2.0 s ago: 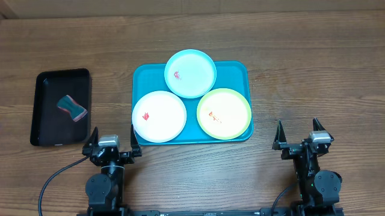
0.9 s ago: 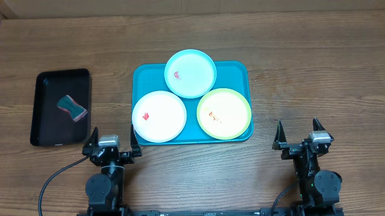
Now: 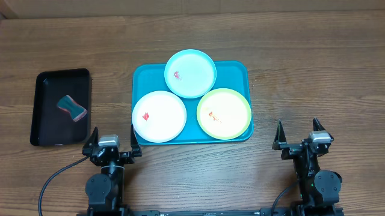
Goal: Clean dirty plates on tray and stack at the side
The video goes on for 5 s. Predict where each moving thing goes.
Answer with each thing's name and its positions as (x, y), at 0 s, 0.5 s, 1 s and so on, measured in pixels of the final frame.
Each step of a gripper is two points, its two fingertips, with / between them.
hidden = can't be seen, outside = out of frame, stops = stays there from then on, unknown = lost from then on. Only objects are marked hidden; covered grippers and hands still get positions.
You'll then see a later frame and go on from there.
robot's left gripper: (98, 128)/(131, 126) (98, 128)/(131, 126) (97, 127)/(131, 125) (127, 120)/(156, 139) (99, 111)/(137, 116) (53, 101)/(88, 84) (38, 119)/(59, 94) (53, 112)/(70, 93) (69, 109)/(72, 106) (62, 120)/(82, 101) (70, 114)/(75, 109)

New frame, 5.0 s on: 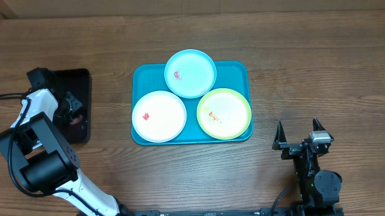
green and pink sponge: (72, 113) (69, 116) (59, 103) (55, 94) (66, 112) (63, 111) (110, 103) (161, 116) stops
robot's left gripper: (70, 114)/(75, 109) (66, 112)/(71, 108) (50, 97)/(50, 97) (52, 87)/(52, 87) (45, 83)/(45, 83) (62, 110)/(62, 110) (86, 76)/(86, 76) (163, 113)/(163, 113) (159, 117)/(168, 115) (125, 96)/(151, 87) (112, 105)/(141, 93)
robot's right gripper: (280, 121)/(313, 119) (280, 121)/(313, 119) (280, 121)/(313, 119) (280, 121)/(313, 119) (280, 121)/(313, 119) (280, 121)/(313, 119) (280, 121)/(313, 119) (280, 121)/(313, 119) (280, 121)/(313, 119) (279, 121)/(313, 119) (260, 132)/(290, 114)

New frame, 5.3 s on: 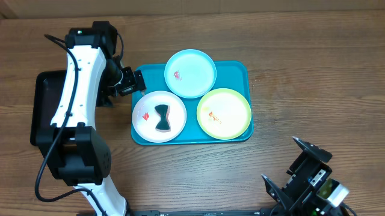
robot's left gripper: (114, 106)/(143, 94) (116, 106)/(144, 96) (117, 107)/(143, 96) (116, 107)/(143, 97) (116, 107)/(144, 97) (116, 107)/(144, 96) (126, 105)/(149, 98) (147, 122)/(162, 119) (155, 122)/(169, 119) (158, 120)/(172, 117) (160, 121)/(168, 120)
robot's right gripper: (266, 171)/(297, 136) (273, 118)/(307, 93) (236, 96)/(247, 77) (208, 102)/(236, 104) (186, 99)/(203, 99) (184, 102)/(195, 103) (186, 107)/(194, 108) (186, 110)/(191, 110) (187, 111)/(188, 111) stops

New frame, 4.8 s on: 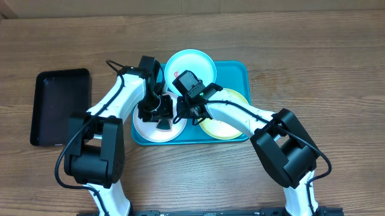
green and pink sponge: (164, 117) (161, 118) (151, 115) (160, 112) (148, 113) (141, 116) (139, 119) (138, 123) (124, 122) (103, 119) (81, 115)
white plate: (160, 116) (160, 116) (160, 116) (159, 116) (159, 116) (158, 117) (158, 117) (157, 117) (157, 106) (157, 89) (158, 71)
robot's left gripper: (158, 120)/(172, 118) (160, 119)/(160, 119) (138, 121)/(138, 121) (164, 110)/(164, 110) (148, 112)/(149, 112) (135, 114)/(135, 114) (164, 104)/(164, 104) (146, 114)/(146, 114) (123, 109)/(123, 109) (70, 110)/(70, 110) (73, 112)/(73, 111)
robot's right gripper: (187, 111)/(188, 111) (187, 111)/(188, 111) (187, 111)/(188, 111) (186, 110)/(187, 110) (186, 110)/(187, 110) (184, 111)/(185, 111) (184, 111)/(185, 111) (184, 111)/(185, 111) (184, 109)/(184, 109) (185, 73)/(186, 73) (176, 62)/(176, 62)

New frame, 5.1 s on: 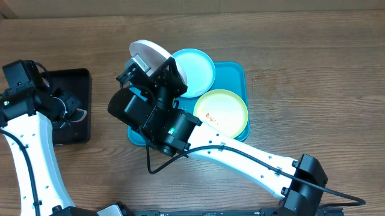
green and pink sponge: (77, 114) (77, 114) (77, 114) (77, 114) (76, 113) (80, 112) (87, 112) (87, 112) (87, 111) (96, 107) (128, 100)
white plate: (158, 67) (162, 81) (215, 63) (264, 62) (290, 76) stops
light blue plate: (189, 73) (189, 73) (189, 73) (189, 73) (189, 73) (189, 73) (188, 73) (185, 75) (182, 76) (175, 85) (161, 100)
robot's left gripper: (73, 111)/(73, 111) (73, 111)/(73, 111) (73, 111)/(73, 111) (73, 110)/(73, 110) (72, 109)/(72, 109) (75, 109)/(75, 109) (84, 108)/(84, 108) (84, 107)/(84, 107) (85, 107)/(85, 106) (95, 101)/(95, 101) (125, 97)/(125, 97)
robot's right gripper: (175, 61)/(175, 61) (180, 71)/(180, 71) (218, 60)/(218, 60) (303, 76)/(304, 76) (301, 86)/(309, 93) (278, 37)/(300, 49) (213, 66)/(228, 65) (207, 70)/(213, 69) (203, 73)/(212, 72) (199, 80)/(200, 80) (180, 92)/(187, 90)

